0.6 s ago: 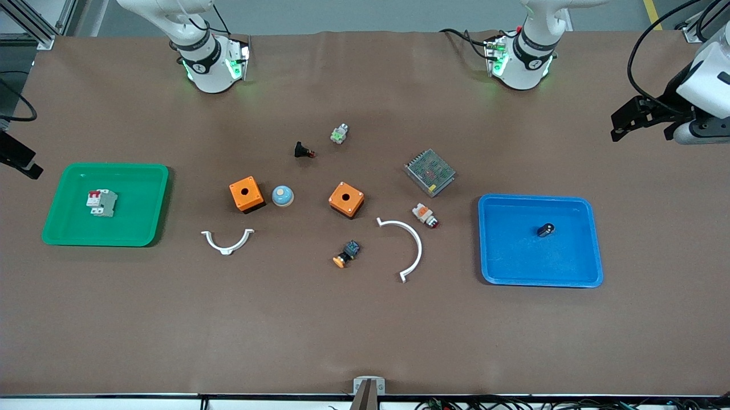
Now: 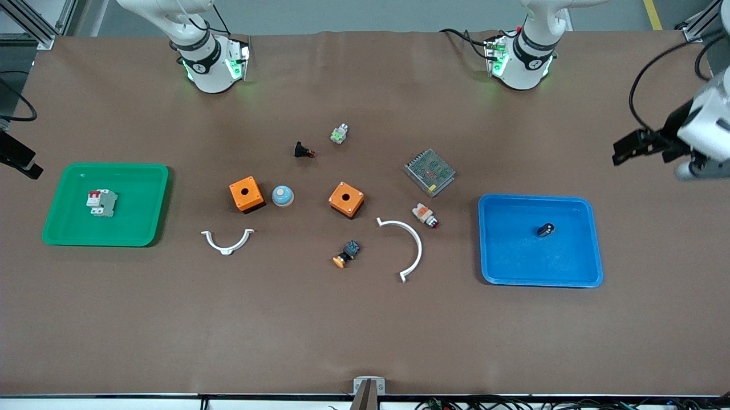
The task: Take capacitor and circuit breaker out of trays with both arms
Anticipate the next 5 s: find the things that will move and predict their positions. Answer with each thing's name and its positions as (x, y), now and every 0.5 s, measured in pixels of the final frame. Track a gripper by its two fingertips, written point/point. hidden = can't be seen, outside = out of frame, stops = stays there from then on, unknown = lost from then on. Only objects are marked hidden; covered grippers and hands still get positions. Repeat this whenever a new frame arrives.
small black capacitor: (545, 230) (545, 230) (545, 230) (545, 230) (541, 228) (490, 212) (446, 202) hidden hidden (387, 195) (387, 195)
white circuit breaker with red switch: (102, 203) (102, 203) (102, 203) (102, 203) (102, 203) (102, 203) (102, 203) (102, 203) (121, 200) (161, 191) (232, 197)
robot's left gripper: (616, 161)/(662, 159) (569, 214)/(605, 212) (541, 227)/(566, 225) (535, 231)/(553, 230) (537, 232)/(548, 232) (497, 218)/(509, 219) (422, 199)/(433, 199) (380, 196)/(390, 194) (377, 196)/(391, 192) (386, 215)/(416, 205) (487, 236)/(522, 220)
robot's right gripper: outside/(38, 175) (4, 174)/(50, 181) (37, 188)/(78, 192) (35, 208)/(70, 208) (58, 207)/(90, 207) (76, 203)/(106, 203) (89, 203)/(102, 203) (89, 204)/(102, 203) (87, 202)/(100, 201) (139, 192)/(154, 192) (236, 189)/(250, 191)

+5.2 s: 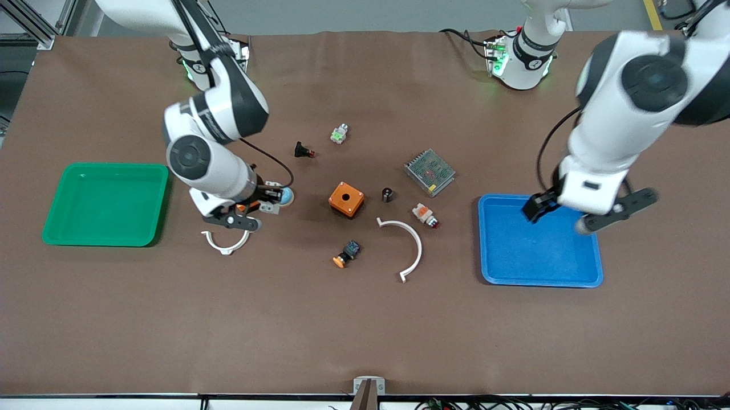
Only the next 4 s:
white circuit breaker with red switch: (269, 200) (285, 215) (290, 220) stops
robot's left gripper: (535, 218)/(574, 200) (610, 179)/(658, 168) (625, 152)/(673, 145) (620, 147)/(666, 141) (601, 145)/(648, 141) (602, 145)/(649, 141) (613, 140)/(660, 138) (621, 136)/(670, 134) (614, 135)/(664, 133)
robot's right gripper: (261, 198)/(275, 200) (278, 215)/(291, 218) (281, 219)/(293, 221) (282, 222)/(296, 224) (260, 195)/(293, 200) (183, 141)/(220, 146) (101, 141)/(137, 142) (60, 141)/(101, 144) (32, 148)/(77, 151)

